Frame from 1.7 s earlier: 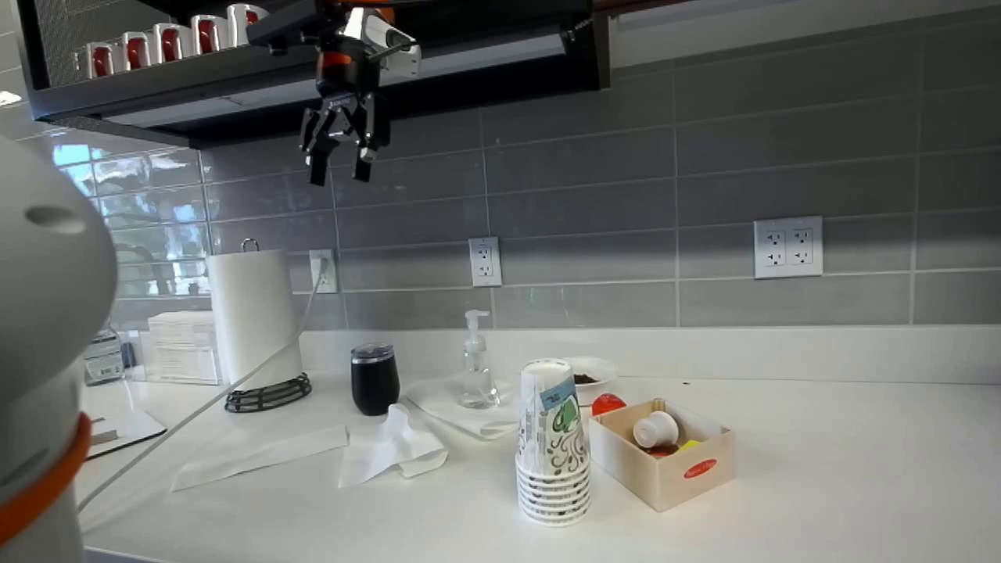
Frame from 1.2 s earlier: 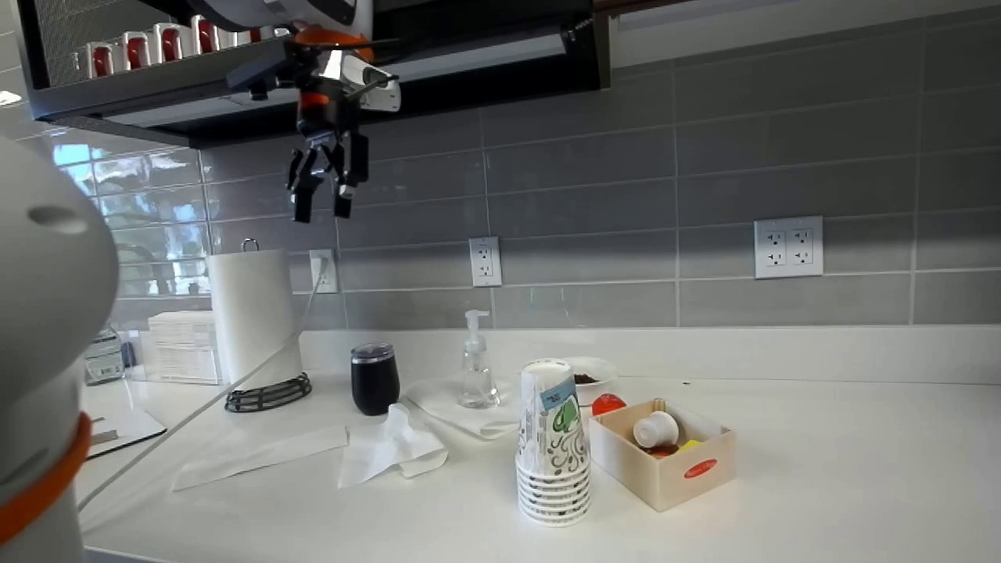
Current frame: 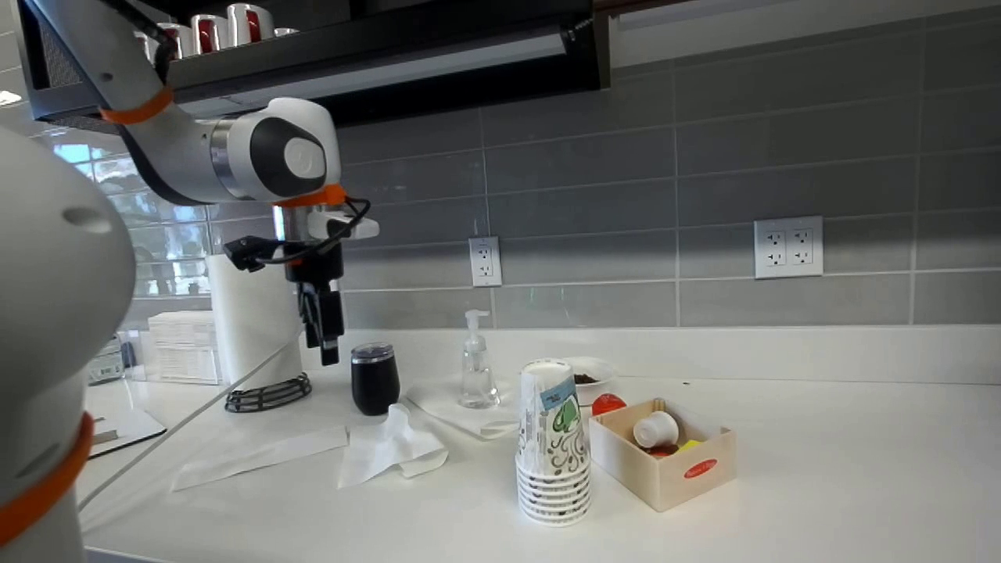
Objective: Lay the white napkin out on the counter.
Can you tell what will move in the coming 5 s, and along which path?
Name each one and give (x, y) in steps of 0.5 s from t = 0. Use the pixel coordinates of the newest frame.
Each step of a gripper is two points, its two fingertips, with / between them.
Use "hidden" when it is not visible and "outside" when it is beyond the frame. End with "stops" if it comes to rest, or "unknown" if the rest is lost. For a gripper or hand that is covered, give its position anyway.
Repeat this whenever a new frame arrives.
white napkin: (391, 447) (391, 447) (391, 447) (391, 447) (389, 445) (382, 439) (366, 433) (364, 408) (362, 384) (355, 365) (343, 355)
long folded paper towel strip: (258, 457) (258, 457) (258, 457) (258, 457) (258, 457) (253, 457) (241, 460) stops
gripper: (332, 364)/(315, 349) (335, 408)/(324, 386) (336, 438)/(328, 413) (351, 454)/(343, 428) (363, 463)/(356, 442) (358, 448)/(356, 443) (333, 438)/(333, 437) (314, 424)/(315, 423) (328, 385)/(328, 385) (331, 352)/(331, 352) (307, 342)/(307, 342)

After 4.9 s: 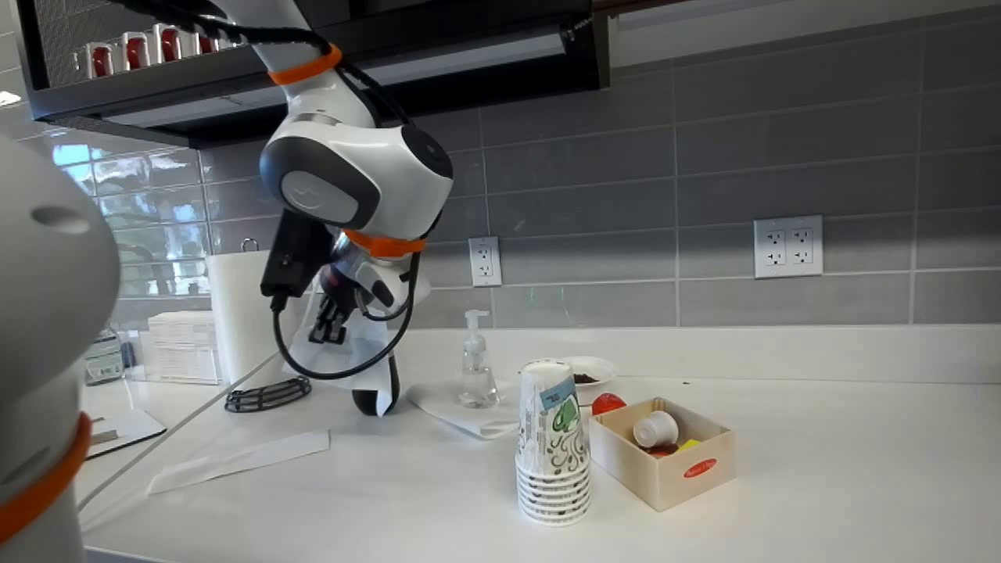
white napkin: (344, 353) (335, 363) (326, 372) (328, 382) (355, 401) (365, 424) (371, 427) (404, 406) (407, 415) (408, 426) (406, 433)
gripper: (313, 343)/(313, 342) (281, 349)/(281, 349) (295, 362)/(295, 361) (299, 368)/(299, 368) (340, 375)/(340, 375) (334, 410)/(334, 410) (341, 414)/(342, 414) (377, 398)/(377, 398) (389, 404)/(389, 404) (383, 420)/(383, 420) (377, 435)/(377, 434)

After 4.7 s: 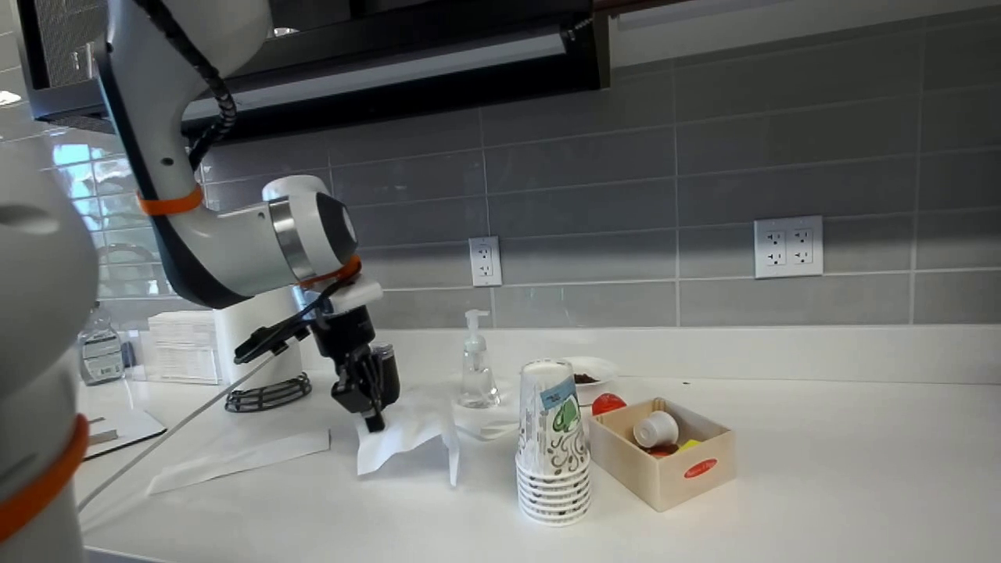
white napkin: (408, 432) (402, 434) (389, 439) (376, 440) (369, 445) stops
gripper: (378, 429)/(379, 429) (372, 437)/(372, 437) (345, 452)/(345, 451) (334, 450)/(336, 442) (320, 452)/(330, 423) (312, 444)/(326, 411) (345, 446)/(359, 417) (383, 435)/(394, 408) (395, 434)/(400, 408) (395, 432)/(395, 406) (390, 443)/(386, 416)

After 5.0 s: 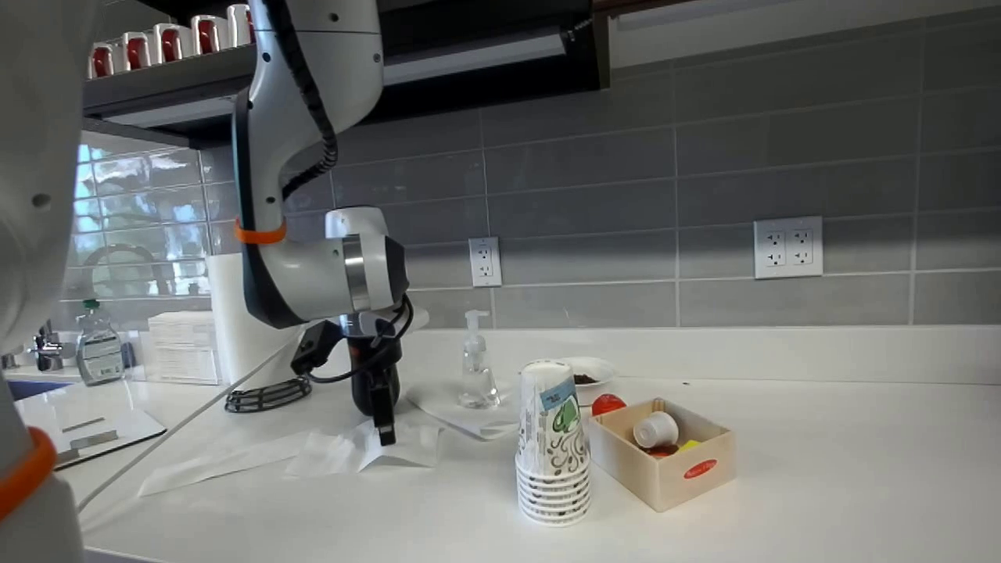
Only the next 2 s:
white napkin: (363, 449) (357, 448) (353, 451) (336, 454) (329, 457)
long folded paper towel strip: (227, 463) (227, 463) (227, 463) (212, 465) (204, 467)
gripper: (390, 443)/(386, 416) (390, 459)/(388, 443) (386, 466)/(383, 437) (365, 474)/(365, 444) (347, 466)/(351, 438)

